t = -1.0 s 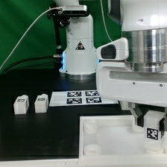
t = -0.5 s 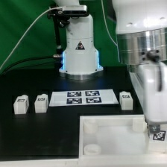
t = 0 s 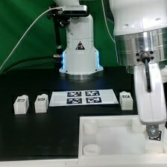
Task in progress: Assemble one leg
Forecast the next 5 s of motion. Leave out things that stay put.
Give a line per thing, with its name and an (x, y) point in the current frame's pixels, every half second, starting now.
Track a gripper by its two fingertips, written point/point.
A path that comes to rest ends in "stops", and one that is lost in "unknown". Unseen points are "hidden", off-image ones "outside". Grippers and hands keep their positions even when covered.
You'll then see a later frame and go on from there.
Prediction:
gripper: (151, 121)/(155, 132) (143, 123)/outside (138, 131)/outside (147, 131)/(165, 133) (148, 127)/(155, 134) (151, 126)/(149, 134) (151, 124)/(152, 136) (144, 122)/(166, 137) (138, 128)/outside (146, 128)/outside (150, 128)/(160, 134)

